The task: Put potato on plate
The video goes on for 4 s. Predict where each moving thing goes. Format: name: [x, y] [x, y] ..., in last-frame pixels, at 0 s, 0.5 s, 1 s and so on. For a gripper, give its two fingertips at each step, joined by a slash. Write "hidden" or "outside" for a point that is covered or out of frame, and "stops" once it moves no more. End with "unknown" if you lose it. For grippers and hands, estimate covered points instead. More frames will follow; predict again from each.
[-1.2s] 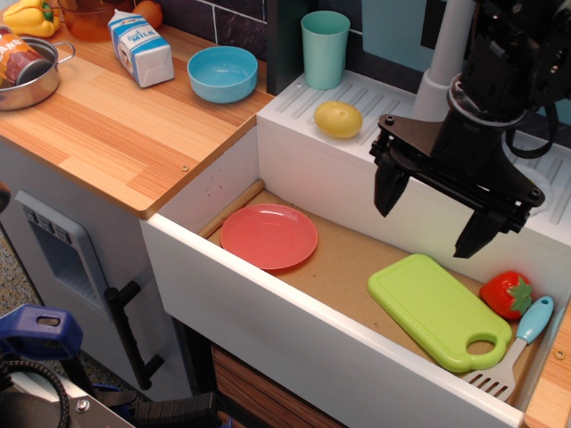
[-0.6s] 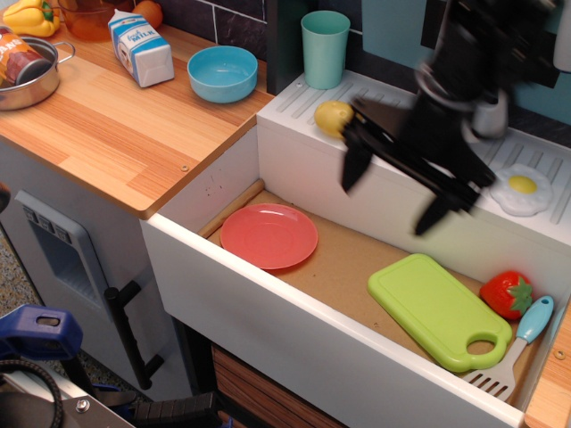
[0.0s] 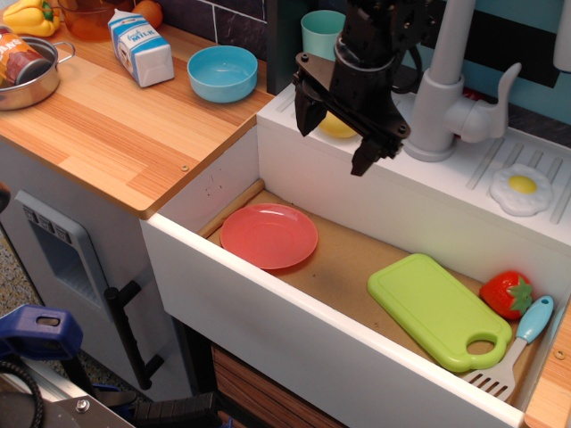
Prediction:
yellow potato: [338, 119] [338, 119] [338, 119] [336, 122] [319, 144] [295, 174] [267, 207] [263, 214] [269, 203]
black robot gripper: [303, 136]/[355, 175] [301, 100]/[349, 132] [315, 89]/[360, 116] [310, 123]/[354, 148] [294, 153]/[337, 175] [271, 185]/[314, 204] [247, 219]/[288, 233] [242, 228]/[284, 244] [242, 224]/[291, 244]

